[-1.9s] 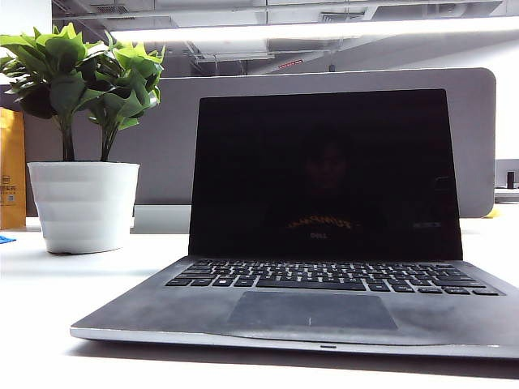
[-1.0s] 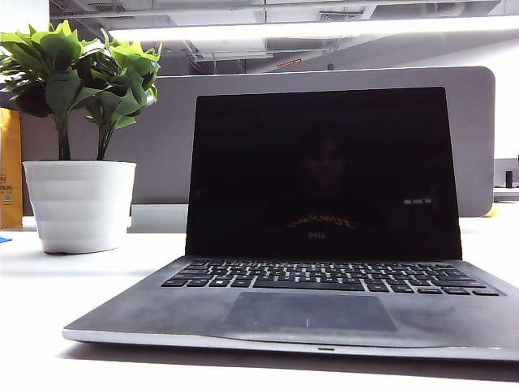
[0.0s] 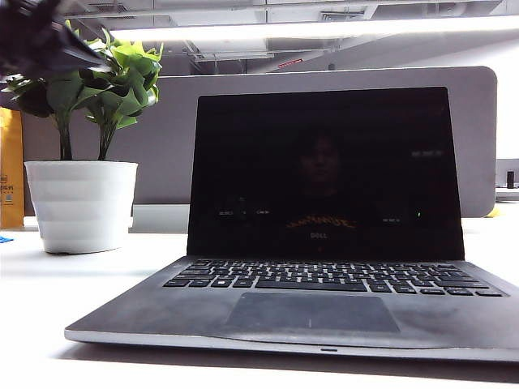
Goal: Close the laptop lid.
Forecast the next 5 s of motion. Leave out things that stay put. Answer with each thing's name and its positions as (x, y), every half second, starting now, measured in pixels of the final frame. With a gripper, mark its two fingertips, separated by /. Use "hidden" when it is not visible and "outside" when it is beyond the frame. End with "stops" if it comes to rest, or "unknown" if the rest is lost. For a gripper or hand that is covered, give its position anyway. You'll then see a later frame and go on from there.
Dell laptop lid: (324, 175) (324, 175) (324, 175) (324, 174) (323, 172) (323, 170) (323, 166) (324, 158) (325, 161) (321, 214) (313, 290)
robot's left gripper: (103, 55)/(103, 55) (168, 120)/(168, 120) (190, 122)/(190, 122) (198, 119)/(198, 119) (199, 118)/(199, 118) (201, 116)/(201, 116) (203, 111)/(203, 111) (210, 92)/(210, 92) (207, 98)/(207, 98) (196, 161)/(196, 161) (174, 262)/(174, 262)
robot's right gripper: outside (486, 88)/(486, 88) (464, 118)/(464, 118) (446, 114)/(446, 114) (445, 100)/(445, 100) (437, 108)/(437, 108) (430, 104)/(430, 104) (413, 93)/(413, 93) (414, 124)/(414, 124) (414, 185)/(414, 185) (433, 276)/(433, 276)

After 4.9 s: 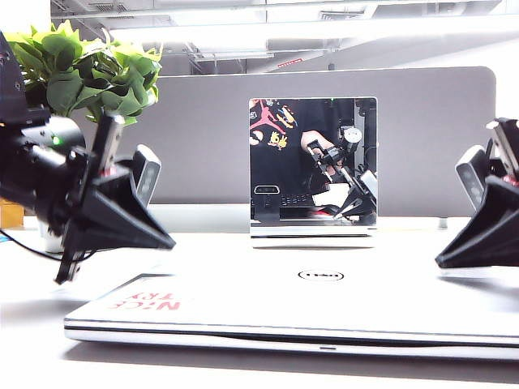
robot's left gripper: (176, 253)/(176, 253) (155, 177)/(155, 177) (68, 28)/(68, 28) (69, 29)/(69, 29) outside outside outside outside outside stops
robot's right gripper: (433, 272)/(433, 272) (406, 164)/(406, 164) (483, 49)/(483, 49) stops

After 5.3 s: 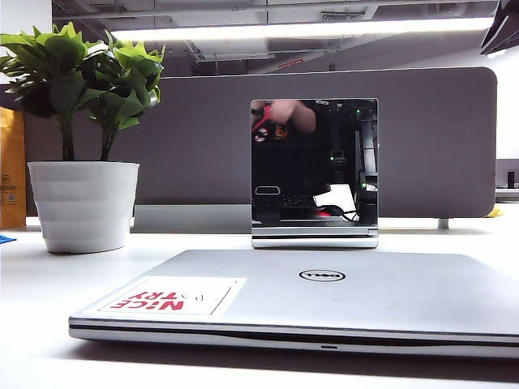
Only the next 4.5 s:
robot's right gripper: (483, 46)/(483, 46) (483, 46)/(483, 46) outside outside outside outside outside outside outside outside

